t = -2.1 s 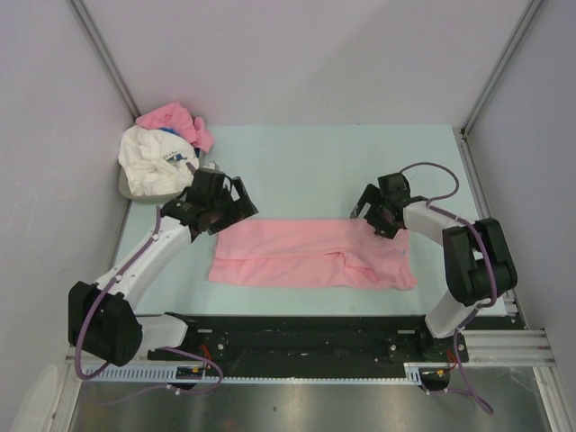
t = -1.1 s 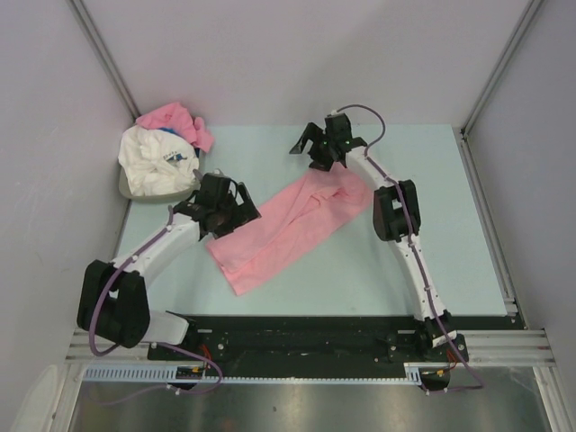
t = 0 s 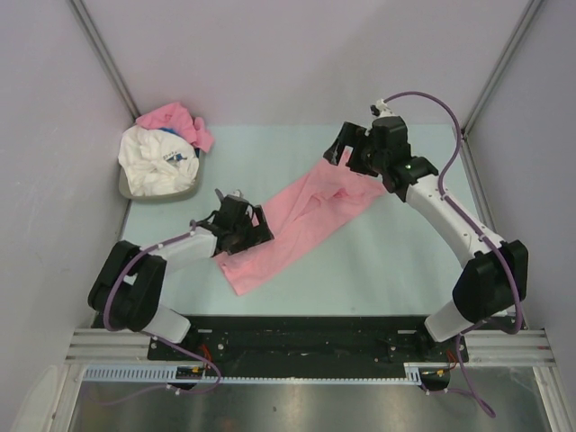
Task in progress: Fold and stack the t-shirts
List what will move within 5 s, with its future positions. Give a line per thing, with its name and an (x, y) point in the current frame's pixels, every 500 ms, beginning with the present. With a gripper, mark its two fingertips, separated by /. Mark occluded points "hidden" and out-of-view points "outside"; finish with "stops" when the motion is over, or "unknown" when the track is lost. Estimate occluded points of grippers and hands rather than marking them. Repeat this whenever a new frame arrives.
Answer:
pink t-shirt: (298, 222) (312, 235) (316, 246) stops
robot's left gripper: (248, 248)/(273, 238) (289, 286)/(317, 281) (340, 288)/(372, 289) (257, 241)/(285, 231) (243, 255)/(270, 243) stops
robot's right gripper: (326, 154)/(353, 162) (340, 155)/(369, 164) (350, 162)/(380, 170) (329, 177)/(353, 186) (332, 179)/(354, 188) (335, 180)/(355, 188) (338, 180)/(358, 186) (345, 183)/(359, 186) (354, 185)/(355, 185) (351, 184)/(368, 187) (338, 185)/(355, 187)

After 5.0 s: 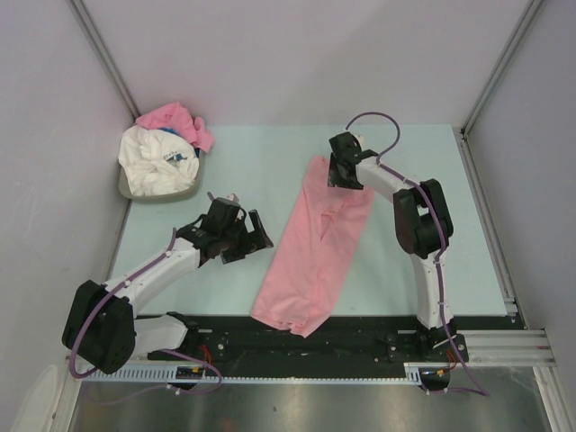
robot's left gripper: (245, 255)/(271, 244) (244, 255)/(270, 244) (242, 255)/(268, 244) (242, 252)/(267, 241) (242, 241)/(267, 228) stops
robot's right gripper: (336, 185)/(354, 187) (324, 180)/(341, 184) (322, 182)/(338, 185) (311, 171)/(328, 176) (300, 164)/(317, 170) (327, 159)/(346, 163) (342, 159)/(357, 164) (336, 165)/(347, 169) (339, 167)/(346, 169) (342, 160)/(346, 161) (352, 172)/(352, 172)

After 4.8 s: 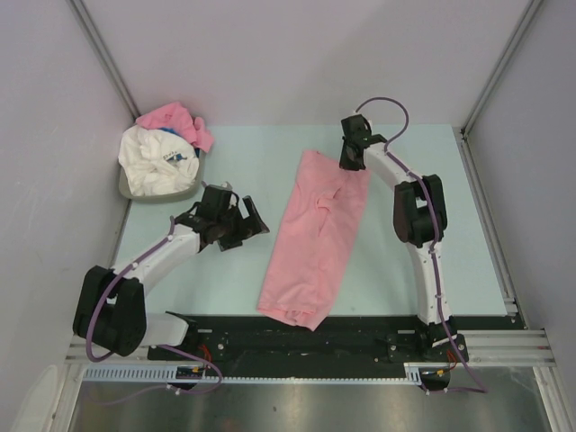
robot's left gripper: (242, 242)/(267, 230) (243, 243)/(267, 230) (247, 247)/(271, 236) (265, 261)/(291, 257) (287, 275)/(311, 282) (293, 286)/(313, 300) (301, 296)/(319, 312) (302, 297)/(317, 311) (302, 301)/(307, 306) (299, 303)/(299, 303) (288, 302)/(288, 302)
robot's right gripper: (348, 168)/(348, 168) (357, 169)/(357, 169) (364, 174)/(364, 174) (357, 176)/(385, 181) (346, 178)/(378, 183) (348, 208)/(380, 210) (357, 214)/(389, 218) (359, 218)/(391, 222) stops

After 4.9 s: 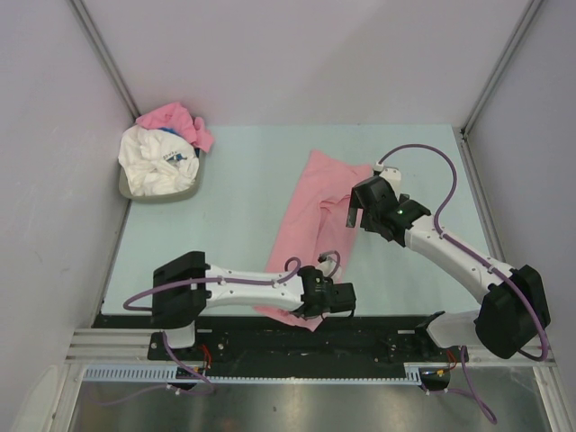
pink t-shirt: (314, 240) (313, 240) (313, 240) (313, 240) (313, 240) (310, 237) (304, 232) (304, 227) stops
robot's left gripper: (289, 301)/(289, 301) (281, 311)/(284, 313) (282, 281)/(312, 297) (265, 247)/(296, 247) (264, 248)/(293, 246) (258, 248)/(287, 245) (253, 244)/(282, 239) (253, 243)/(280, 237) (243, 287)/(268, 281) (254, 307)/(276, 302) (263, 304)/(283, 298)
robot's right gripper: (356, 219)/(388, 223) (355, 219)/(387, 224) (348, 214)/(377, 221) (361, 191)/(383, 206) (350, 183)/(369, 198) (332, 170)/(350, 184) (318, 157)/(335, 170) (322, 145)/(340, 159) (358, 212)/(386, 222) (346, 270)/(368, 282) (335, 299)/(356, 313)

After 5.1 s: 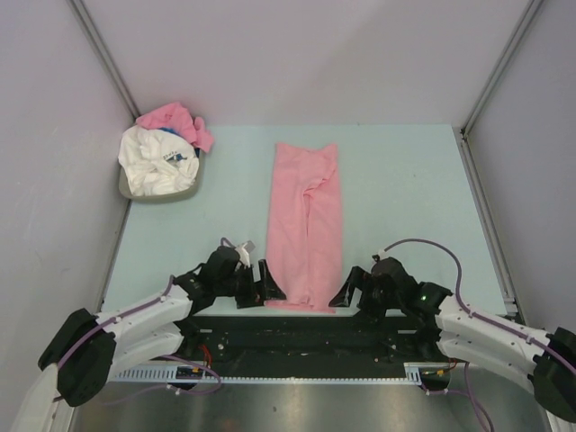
pink t-shirt: (304, 227) (304, 227) (304, 227) (304, 227) (304, 227) (305, 221) (305, 213) (305, 205) (306, 200) (307, 198) (308, 195)
robot's left gripper: (264, 304)/(284, 297) (267, 302)/(285, 296) (264, 304)/(279, 299) (267, 302)/(277, 299) (268, 301)/(274, 299) (267, 296)/(267, 296) (270, 266)/(270, 266) (277, 244)/(277, 244) (280, 228)/(280, 228) (285, 208)/(285, 208) (268, 198)/(291, 186)
robot's right gripper: (330, 304)/(352, 318) (328, 298)/(350, 313) (327, 292)/(349, 306) (317, 295)/(334, 305) (317, 300)/(323, 304) (323, 301)/(323, 301) (329, 273)/(329, 273) (331, 254)/(331, 254) (330, 229)/(330, 229) (329, 217)/(329, 217) (323, 186)/(339, 202)

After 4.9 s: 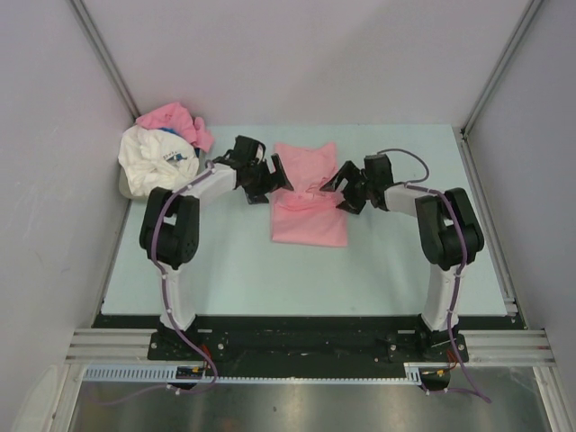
pink t-shirt: (308, 195) (310, 193) (310, 193) (310, 193) (309, 193) (308, 194) (305, 198) (296, 209) (295, 214) (296, 199) (294, 194)
robot's left gripper: (269, 200)/(292, 189) (254, 213)/(277, 201) (262, 244)/(287, 235) (268, 243)/(288, 235) (278, 239)/(284, 237) (276, 239)/(276, 239) (273, 241)/(273, 241) (266, 257)/(266, 257) (264, 252)/(264, 252) (269, 215)/(269, 215) (265, 196)/(265, 196)
robot's right gripper: (323, 189)/(338, 205) (318, 175)/(341, 187) (346, 217)/(369, 230) (338, 228)/(357, 240) (336, 227)/(353, 239) (333, 229)/(350, 240) (331, 242)/(335, 245) (329, 256)/(329, 256) (326, 251)/(326, 251) (327, 208)/(327, 208) (316, 174)/(316, 174)

